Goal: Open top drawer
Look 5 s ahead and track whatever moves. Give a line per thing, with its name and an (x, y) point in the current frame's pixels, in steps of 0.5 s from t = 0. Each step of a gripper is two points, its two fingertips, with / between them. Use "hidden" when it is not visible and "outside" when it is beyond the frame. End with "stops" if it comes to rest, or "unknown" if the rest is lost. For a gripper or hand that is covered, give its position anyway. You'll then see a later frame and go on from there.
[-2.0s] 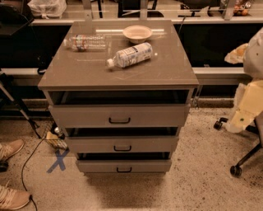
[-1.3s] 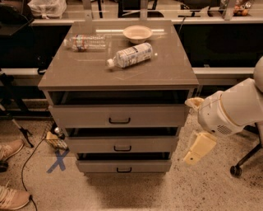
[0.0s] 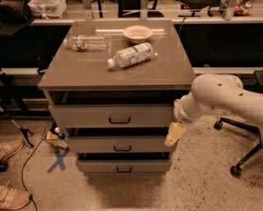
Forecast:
gray drawer with black handle: (120, 103) (120, 103) (120, 103) (120, 103) (120, 103) (119, 108) (119, 111) (119, 112) (119, 112) (119, 114) (119, 115)
robot gripper: (175, 102)/(167, 144) (170, 101)/(164, 144) (164, 100)/(162, 143) (158, 100)/(157, 137) (152, 100)/(152, 132) (157, 111)/(156, 129) (158, 116)/(157, 131) (159, 118)/(158, 133) (159, 118)/(158, 134) (159, 121)/(158, 137) (160, 124)/(159, 140)

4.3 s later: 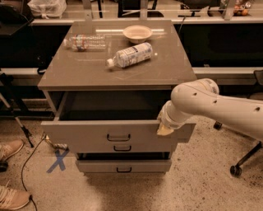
robot gripper: (158, 118)/(158, 134) (160, 124)/(159, 140) (160, 124)/(159, 140) (160, 124)/(159, 141) (160, 124)/(159, 141) (160, 124)/(159, 141) (160, 124)/(159, 141) (160, 124)/(159, 141) (162, 119)/(162, 149) (163, 114)/(165, 159) (161, 114)/(164, 163)

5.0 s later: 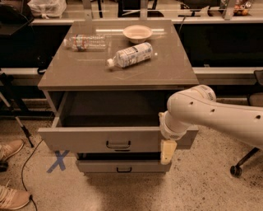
gray drawer with black handle: (119, 117) (119, 117) (119, 117) (118, 121) (118, 126) (118, 130) (118, 132) (118, 134) stops
robot gripper: (161, 114)/(164, 163) (164, 118)/(169, 168) (166, 123)/(170, 167) (168, 131)/(169, 159) (169, 141)/(170, 159) (171, 147)/(172, 165) (172, 151)/(172, 169) (174, 153)/(173, 172) (174, 154)/(173, 173) (188, 139)/(186, 180) (201, 124)/(199, 186)

